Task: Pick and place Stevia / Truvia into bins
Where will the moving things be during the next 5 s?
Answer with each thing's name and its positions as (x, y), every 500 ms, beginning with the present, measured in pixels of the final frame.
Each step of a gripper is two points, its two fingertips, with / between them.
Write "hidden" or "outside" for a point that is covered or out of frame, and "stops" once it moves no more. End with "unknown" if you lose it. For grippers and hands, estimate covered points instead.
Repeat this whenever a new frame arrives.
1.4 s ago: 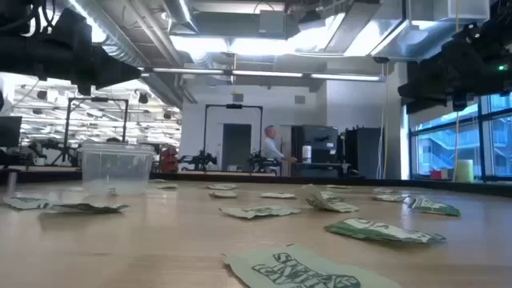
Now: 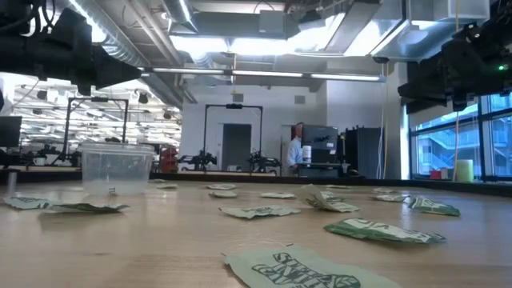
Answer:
robot's left gripper: (140, 76)/(141, 74) (140, 76)/(141, 74) (140, 76)/(141, 74) (140, 76)/(141, 74) (140, 75)/(141, 74) (140, 75)/(141, 74) (143, 77)/(142, 70) (164, 97)/(166, 93) (171, 144)/(168, 145) (170, 163)/(163, 165) (165, 177)/(159, 179)

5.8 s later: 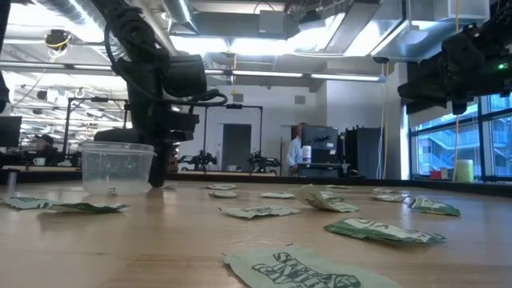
green sweetener packet: (166, 186) (165, 186) (169, 176) (173, 166) (163, 139) (145, 117) (128, 151) (125, 169) (122, 186) stops
robot's left gripper: (156, 191)/(154, 192) (157, 190)/(152, 192) (152, 191)/(150, 192) (156, 183)/(156, 183) (171, 124)/(171, 124) (134, 126)/(134, 126) (127, 151)/(126, 151) (127, 146)/(123, 145) (151, 106)/(141, 103) (121, 103)/(102, 99) (71, 164)/(50, 163)

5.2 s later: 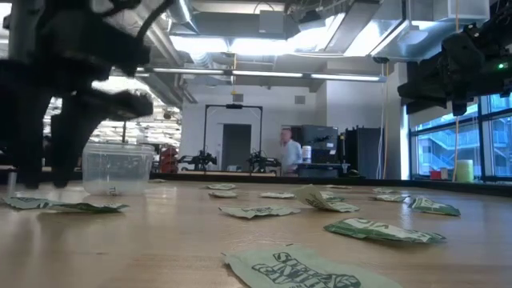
green sweetener packet: (32, 203) (34, 202) (77, 139) (114, 126) (126, 146) (123, 169) (118, 180) (114, 186) stops
dark green sweetener packet: (84, 208) (84, 208) (84, 208) (84, 208) (84, 208) (84, 208) (84, 208) (84, 207) (86, 190) (113, 136) (124, 134)
robot's left gripper: (62, 187)/(41, 188) (40, 204)/(29, 205) (79, 130)/(79, 130) (136, 111)/(136, 111) (132, 143)/(132, 143) (131, 144)/(125, 144) (164, 112)/(148, 108) (113, 185)/(93, 185) (90, 201)/(86, 202) (122, 113)/(121, 113) (113, 143)/(112, 143)

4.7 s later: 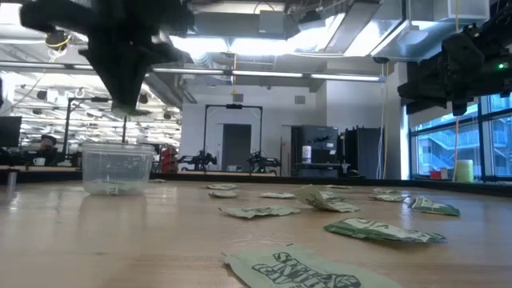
dark green sweetener packet: (130, 111) (120, 149) (118, 159) (116, 170) (115, 176) stops
green sweetener packet: (223, 194) (223, 194) (223, 194) (223, 194) (223, 194) (218, 183) (194, 133) (128, 138) (122, 157) (122, 172) (122, 178)
robot's left gripper: (129, 114)/(128, 114) (119, 148)/(118, 148) (133, 139)/(126, 139) (217, 135)/(211, 134) (224, 182)/(219, 183) (214, 200)/(213, 200) (191, 131)/(191, 131) (125, 139)/(125, 139) (128, 143)/(124, 142) (164, 125)/(164, 125) (161, 152)/(164, 153)

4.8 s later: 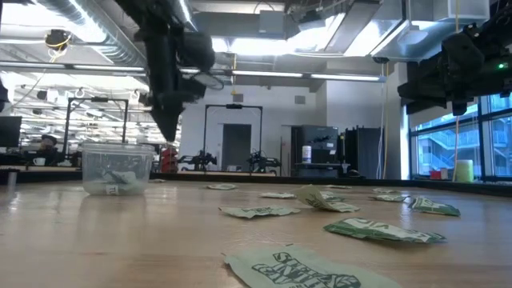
green sweetener packet: (156, 181) (156, 181) (156, 181) (157, 181) (159, 176) (162, 155) (158, 125) (132, 150) (123, 174) stops
robot's left gripper: (168, 141)/(170, 142) (157, 169)/(161, 171) (147, 183)/(151, 184) (149, 184)/(149, 184) (148, 184)/(149, 185) (166, 146)/(166, 146) (147, 120)/(147, 120) (122, 144)/(122, 144) (128, 133)/(125, 132) (208, 125)/(207, 125) (204, 180)/(203, 182)

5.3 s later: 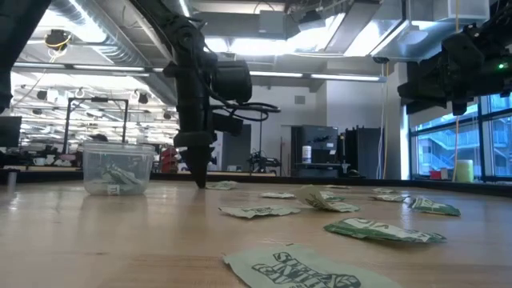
green sweetener packet: (222, 185) (222, 186) (220, 185) (217, 184) (212, 177) (189, 145) (152, 117) (126, 147) (121, 163) stops
robot's left gripper: (202, 184)/(202, 185) (204, 179)/(203, 180) (210, 180)/(209, 182) (206, 185)/(205, 186) (200, 181)/(200, 181) (185, 138)/(185, 138) (139, 111)/(139, 111) (119, 145)/(119, 145) (113, 153)/(111, 153) (164, 132)/(162, 132) (220, 147)/(219, 148)

